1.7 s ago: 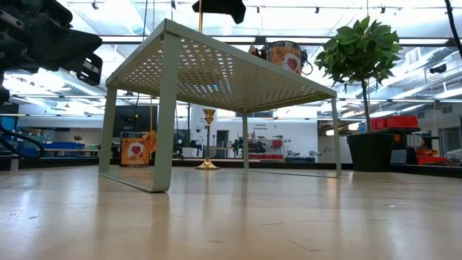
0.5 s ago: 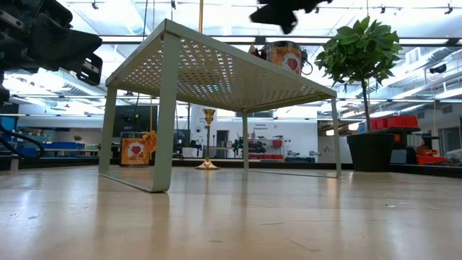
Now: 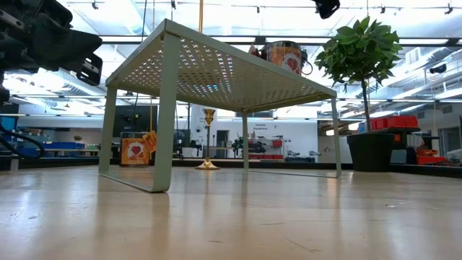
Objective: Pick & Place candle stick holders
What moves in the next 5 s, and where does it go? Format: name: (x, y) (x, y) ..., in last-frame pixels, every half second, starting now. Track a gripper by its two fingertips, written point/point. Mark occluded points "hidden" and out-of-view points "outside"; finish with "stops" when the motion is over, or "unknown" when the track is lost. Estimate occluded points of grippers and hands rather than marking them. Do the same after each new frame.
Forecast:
robot's right gripper: outside (317, 1)/(307, 19) (332, 16)/(322, 33) (335, 33)/(330, 40) (340, 43)/(339, 45) (345, 68)/(345, 68) (351, 70)/(351, 70) (355, 71)/(355, 71) (361, 70)/(361, 70) (366, 68)/(366, 68) (368, 60)/(368, 60)

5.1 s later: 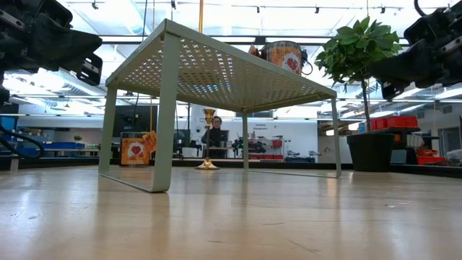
robot's left gripper: (98, 41)/(95, 39) (98, 41)/(95, 39) (98, 41)/(95, 39) (98, 41)/(95, 39) (98, 41)/(95, 39) (98, 41)/(95, 39) (113, 51)/(111, 49) (114, 38)/(112, 36) (109, 29)/(108, 26) (106, 9)/(104, 6) outside

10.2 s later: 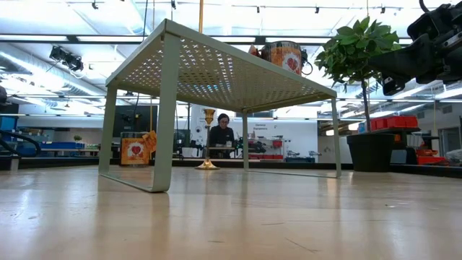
robot's left gripper: outside outside (149, 11)/(150, 10) (147, 16)/(148, 16) (142, 32)/(145, 30) (137, 40)/(143, 34) (134, 42)/(144, 36) (133, 51)/(144, 44) (128, 65)/(138, 60) (124, 86)/(133, 81) (126, 95)/(136, 91)

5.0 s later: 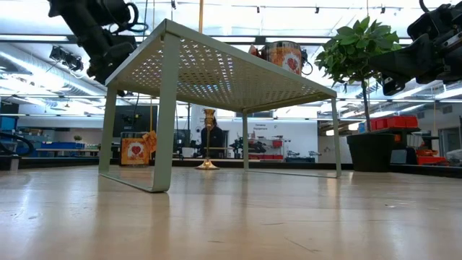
robot's left gripper: (126, 95)/(136, 91) (133, 105)/(144, 101) (136, 107)/(148, 104) (131, 106)/(144, 104) (129, 107)/(143, 104) (123, 108)/(137, 106) (122, 109)/(136, 107) (128, 108)/(141, 106) (129, 111)/(142, 110) (128, 112)/(142, 110) (129, 116)/(143, 114)

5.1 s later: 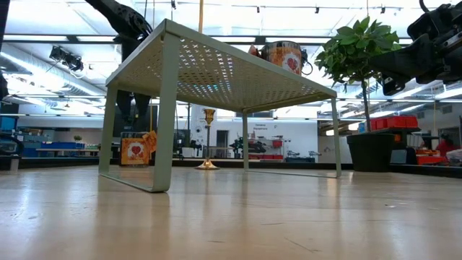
robot's left gripper: (129, 118)/(143, 117) (128, 126)/(142, 125) (128, 130)/(141, 128) (130, 130)/(140, 128) (131, 133)/(140, 132) (129, 130)/(137, 128) (133, 130)/(138, 128) (135, 130)/(138, 128) (138, 130)/(141, 128) stops

